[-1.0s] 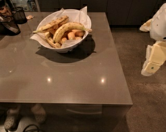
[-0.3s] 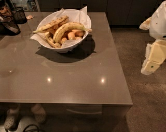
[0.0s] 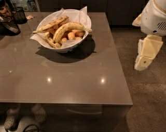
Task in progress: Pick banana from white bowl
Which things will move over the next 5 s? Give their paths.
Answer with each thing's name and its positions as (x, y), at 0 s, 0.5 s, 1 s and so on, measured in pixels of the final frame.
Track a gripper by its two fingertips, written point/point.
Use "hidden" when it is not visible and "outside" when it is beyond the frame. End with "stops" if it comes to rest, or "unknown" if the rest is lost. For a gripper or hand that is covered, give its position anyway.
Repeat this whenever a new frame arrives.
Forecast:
robot gripper: (139, 69)/(133, 24) (135, 65)/(129, 20) (127, 57)/(122, 14) (115, 43)/(112, 5) (105, 36)/(102, 0) (99, 34)/(96, 0) (87, 32)/(83, 1) (82, 29)/(79, 3) (78, 26)/(77, 7) (77, 25)/(76, 11) (75, 28)/(75, 16)

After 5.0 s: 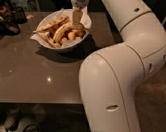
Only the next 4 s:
curved spotted yellow banana: (69, 29) (69, 29) (69, 29) (69, 29) (72, 27) (76, 28) (78, 35) (77, 38) (77, 46)
robot gripper: (75, 28)/(75, 16) (75, 31)/(75, 20) (75, 32)/(76, 22) (76, 31)/(77, 25) (79, 29)/(80, 22) (82, 29)/(83, 22) (84, 36)/(85, 27) (84, 39)/(85, 30) (84, 47)/(85, 37)

